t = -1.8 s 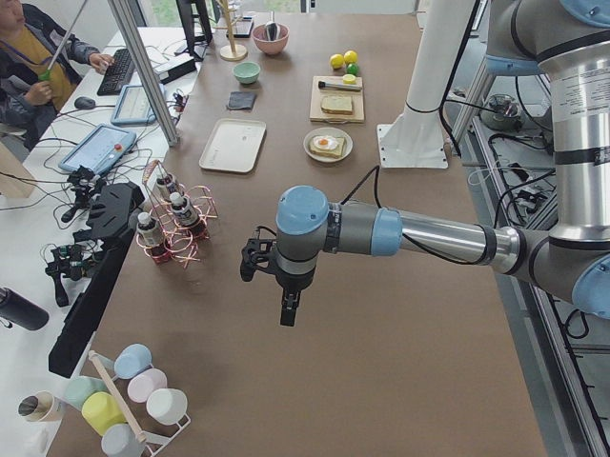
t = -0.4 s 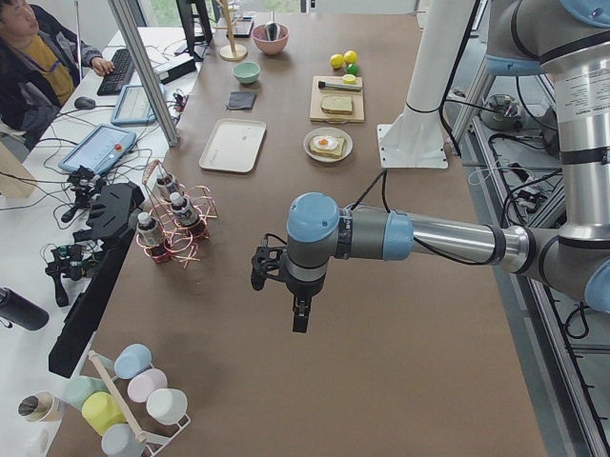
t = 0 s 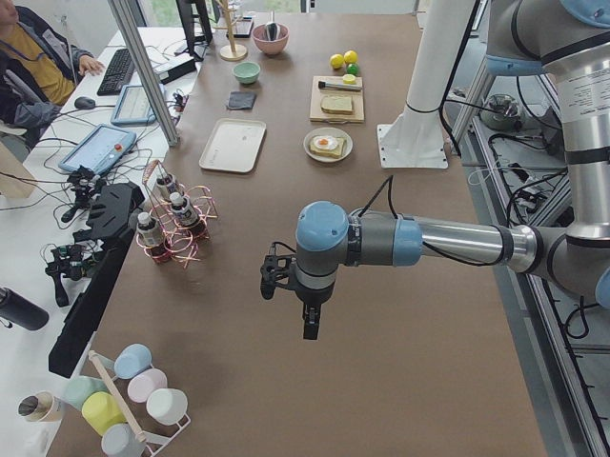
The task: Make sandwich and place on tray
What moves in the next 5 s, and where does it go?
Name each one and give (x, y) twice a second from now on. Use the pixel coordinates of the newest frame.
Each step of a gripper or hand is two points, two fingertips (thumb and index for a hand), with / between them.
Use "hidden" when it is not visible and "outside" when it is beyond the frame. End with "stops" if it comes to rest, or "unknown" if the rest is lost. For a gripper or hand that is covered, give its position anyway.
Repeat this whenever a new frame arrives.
robot's right gripper: (314, 10)/(313, 1) (313, 10)/(312, 2) (313, 11)/(312, 3) (313, 13)/(312, 6) (315, 19)/(311, 14) (316, 32)/(313, 27) (321, 54)/(320, 50) (328, 78)/(329, 72) (332, 94)/(333, 87) (335, 101)/(336, 94) (337, 103)/(338, 97)

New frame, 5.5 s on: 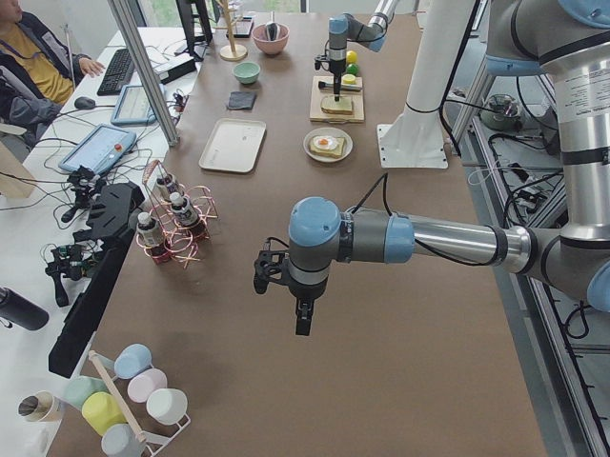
plain bread slice: (336, 105) (336, 106) (336, 107) (330, 116) (324, 126) (324, 133) (326, 139) stops
robot's left gripper: (301, 330)/(305, 295) (301, 330)/(305, 295) (301, 330)/(305, 295) (300, 329)/(304, 294) (300, 329)/(303, 294) (300, 330)/(304, 294) (300, 329)/(304, 294) (300, 329)/(303, 294) (300, 328)/(303, 293) (300, 328)/(303, 293) (291, 310)/(293, 276)
robot's right gripper: (337, 103)/(338, 98) (338, 103)/(338, 101) (337, 103)/(337, 102) (332, 108)/(332, 107) (328, 119)/(328, 118) (325, 130)/(326, 130) (328, 133)/(328, 133) (329, 134)/(329, 133) (328, 133)/(329, 133) (328, 135)/(330, 131) (324, 127)/(327, 121)

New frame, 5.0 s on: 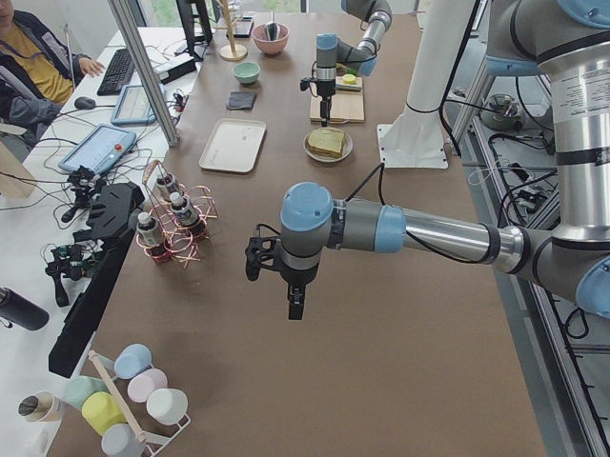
robot's left gripper: (289, 306)/(291, 272) (279, 249)/(282, 220) (284, 205)/(285, 180) (295, 183)/(297, 162) (311, 170)/(315, 151) (311, 173)/(316, 157) (314, 170)/(318, 157) (322, 167)/(324, 157) (323, 166)/(325, 157) stops
robot's right gripper: (323, 126)/(327, 120) (314, 105)/(318, 99) (309, 86)/(312, 79) (307, 62)/(307, 55) (312, 40)/(311, 32) (317, 32)/(316, 24) stops

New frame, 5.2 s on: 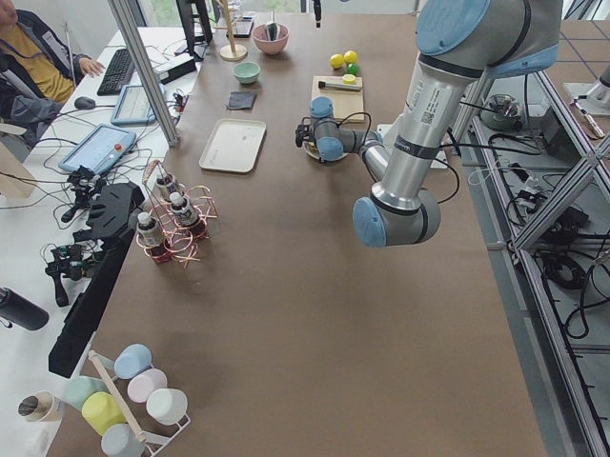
plain bread slice: (325, 139) (315, 134) (305, 130) (278, 130) (251, 131) (229, 132) (225, 132) (226, 134) stops
round cream plate: (327, 144) (317, 139) (307, 134) (280, 134) (252, 135) (231, 136) (227, 137) (229, 138) stops
robot's left gripper: (325, 162)/(325, 161) (321, 154)/(321, 153) (309, 147)/(309, 147) (280, 145)/(280, 145) (244, 150)/(245, 149) (227, 153)/(227, 152) (223, 155)/(223, 154) (225, 155)/(225, 154) (227, 155)/(227, 154) (226, 156)/(227, 153) (224, 160)/(226, 149)

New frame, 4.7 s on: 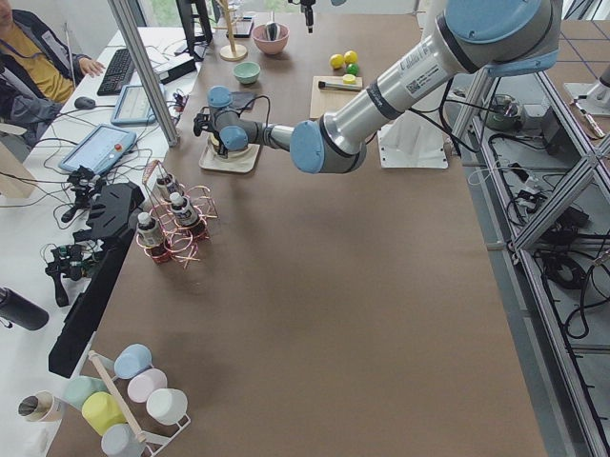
hand on the right: (89, 74)/(98, 74) (89, 74)/(99, 74) (91, 71)/(102, 70) (97, 65)/(107, 59) stops
robot's left gripper: (224, 159)/(227, 149) (227, 164)/(229, 153) (234, 174)/(237, 163) (245, 213)/(254, 199) (255, 255)/(269, 231) (268, 294)/(284, 265) (274, 312)/(288, 281) (276, 311)/(287, 279) (284, 318)/(297, 287) (285, 315)/(298, 283) (287, 313)/(300, 281)
robot's right gripper: (312, 35)/(309, 28) (310, 35)/(307, 28) (309, 34)/(307, 28) (309, 32)/(307, 25) (311, 28)/(310, 21) (313, 19)/(311, 11) (314, 14)/(313, 6) stops

